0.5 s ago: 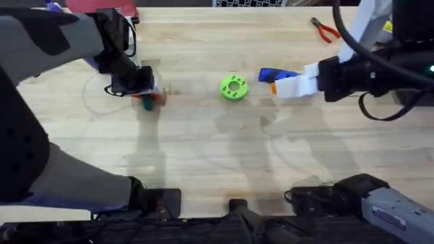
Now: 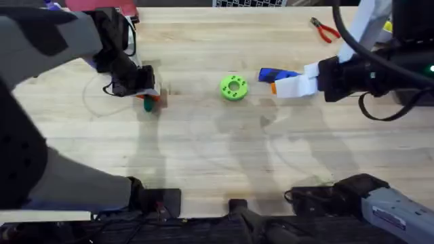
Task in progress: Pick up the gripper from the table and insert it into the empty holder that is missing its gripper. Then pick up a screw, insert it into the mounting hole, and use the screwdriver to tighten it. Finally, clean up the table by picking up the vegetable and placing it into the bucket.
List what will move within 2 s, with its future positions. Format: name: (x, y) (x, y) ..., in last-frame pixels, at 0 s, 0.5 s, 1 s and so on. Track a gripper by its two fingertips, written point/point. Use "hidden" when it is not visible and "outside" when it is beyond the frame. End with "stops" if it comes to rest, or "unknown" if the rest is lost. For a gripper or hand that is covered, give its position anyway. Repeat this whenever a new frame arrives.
dark green toy vegetable: (148, 101) (106, 57) (70, 31) (88, 42) (87, 49)
left gripper: (140, 97)/(157, 98) (94, 53)/(115, 50) (60, 26)/(78, 23) (71, 37)/(99, 32) (37, 39)/(111, 31)

